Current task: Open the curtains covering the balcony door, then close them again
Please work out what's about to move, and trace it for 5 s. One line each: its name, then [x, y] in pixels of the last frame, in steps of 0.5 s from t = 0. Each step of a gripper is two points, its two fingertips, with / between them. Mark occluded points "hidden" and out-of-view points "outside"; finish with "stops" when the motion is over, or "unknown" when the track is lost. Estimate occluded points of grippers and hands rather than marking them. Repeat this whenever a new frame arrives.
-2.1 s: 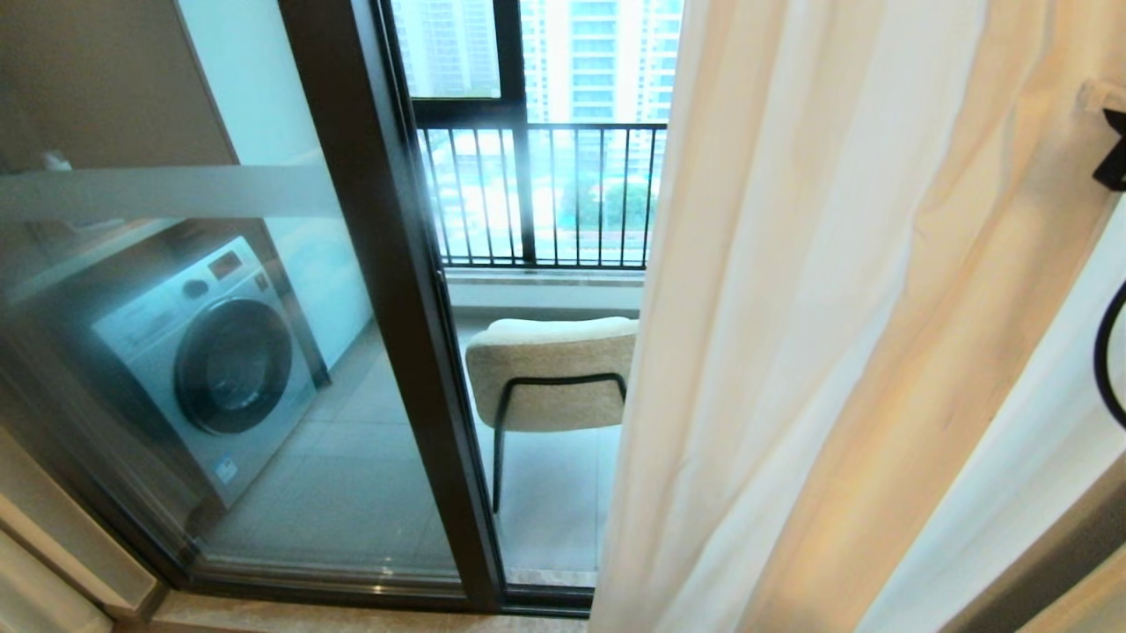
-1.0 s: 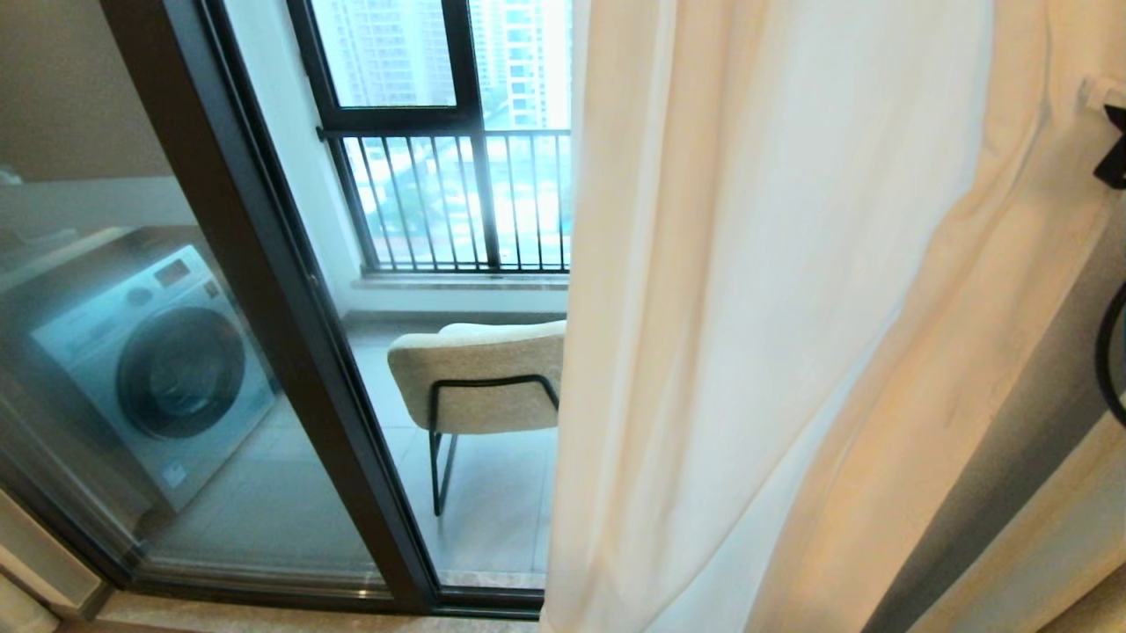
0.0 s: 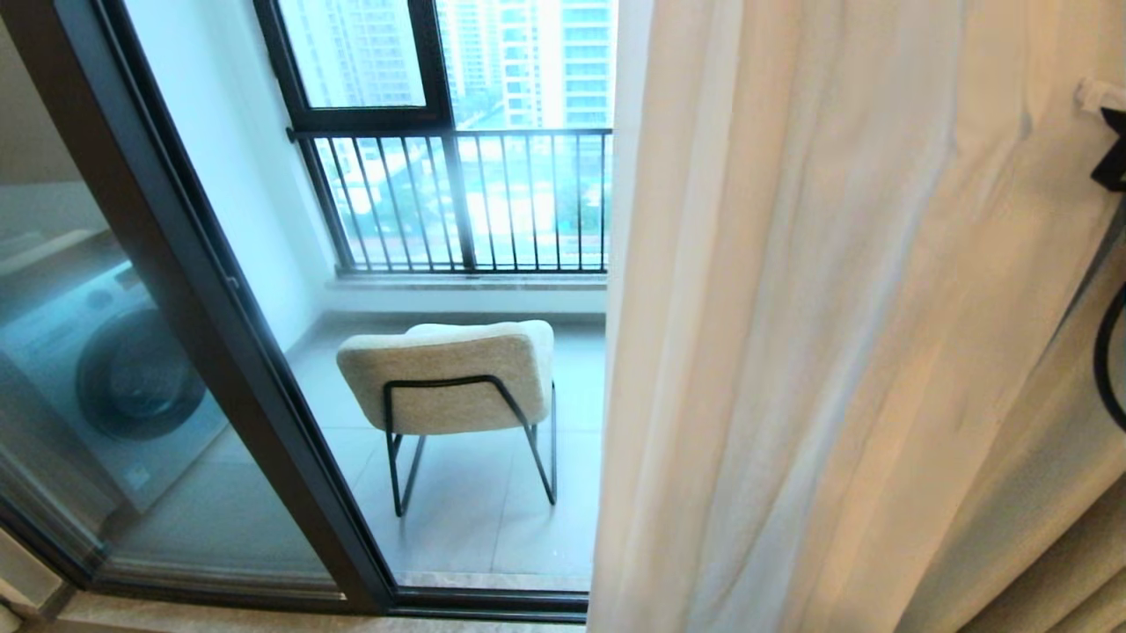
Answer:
white sheer curtain: [820, 299] [842, 297] [840, 290] [834, 291] [871, 295] [909, 301] [955, 330] [978, 348] [986, 357] [980, 347] [956, 324]
right gripper: [1077, 95]/[1086, 86] [1090, 88]/[1099, 79] [1100, 70]/[1108, 58] outside outside outside outside outside outside outside outside

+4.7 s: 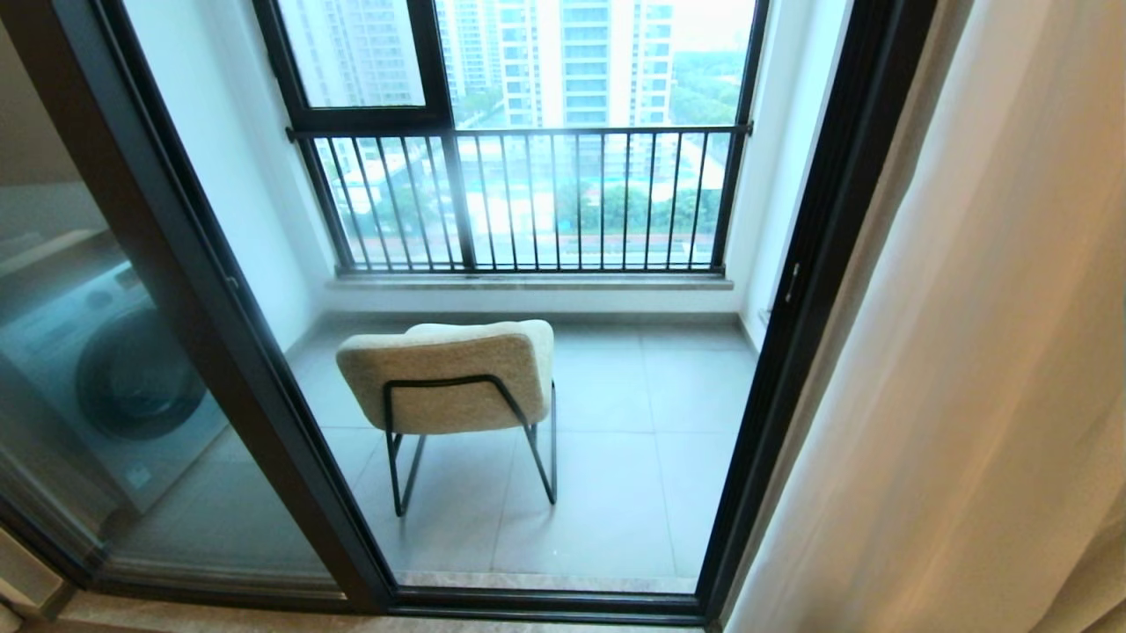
white sheer curtain: [971, 334] [943, 314] [921, 304] stops

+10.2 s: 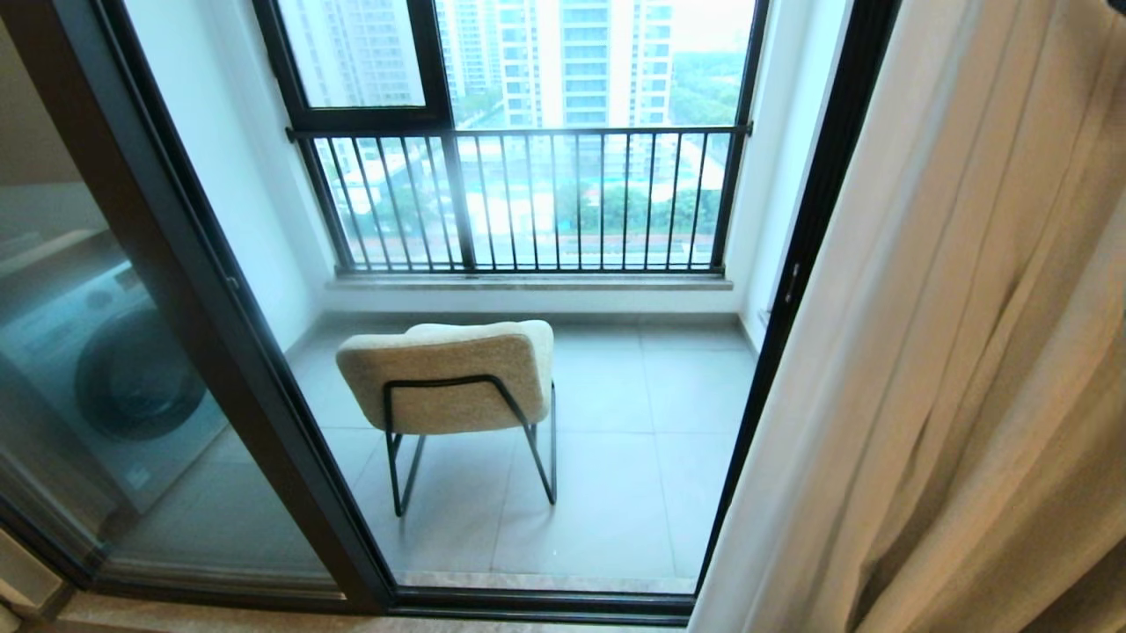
white sheer curtain: [915, 302] [901, 303] [893, 306] [893, 306] [895, 306] [904, 306] [908, 306] [911, 306] [913, 306] [919, 318] [947, 353]
right gripper: outside outside [969, 16]/[1038, 0] [999, 8]/[1042, 0] [1029, 0]/[1047, 0] outside outside outside outside outside outside

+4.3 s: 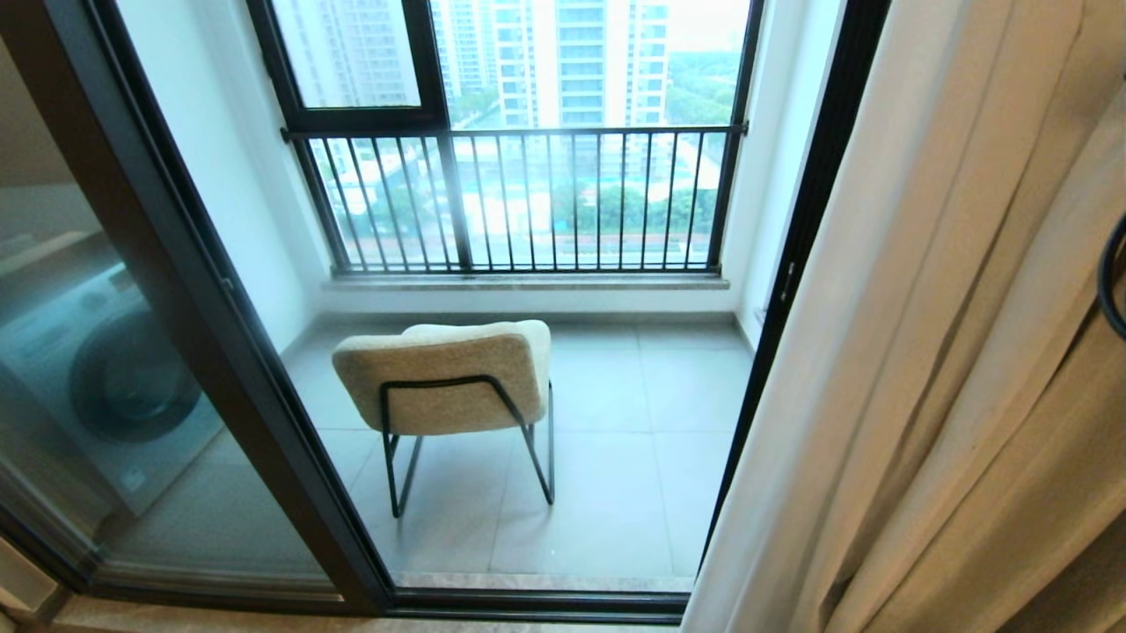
white sheer curtain: [910, 306] [938, 342] [966, 377] [995, 407] [994, 403] [998, 403] [1006, 407] [1006, 410] [1004, 416] [1003, 422] [1002, 426]

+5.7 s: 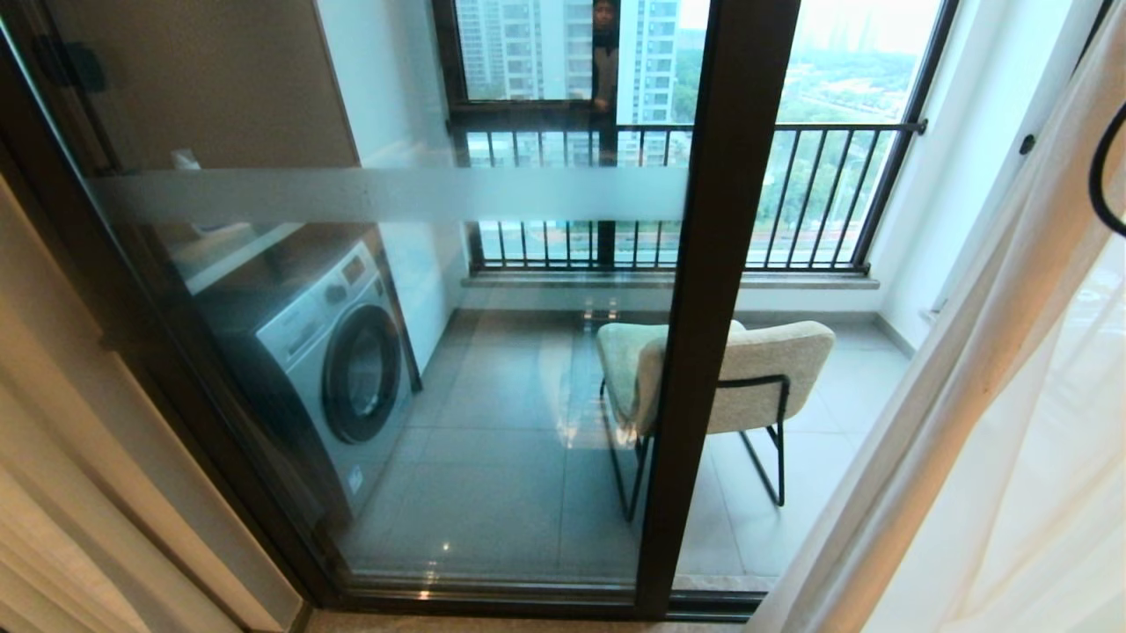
white sheer curtain: [991, 401] [952, 340] [904, 322] [869, 316] [848, 316] [855, 317] [873, 321] [886, 321] stops
right gripper: outside outside outside outside [605, 1]/[615, 0] [611, 4]/[622, 0] [654, 0]/[664, 0] [677, 0]/[694, 0] [660, 1]/[712, 0] [673, 12]/[755, 0] [732, 55]/[834, 0]

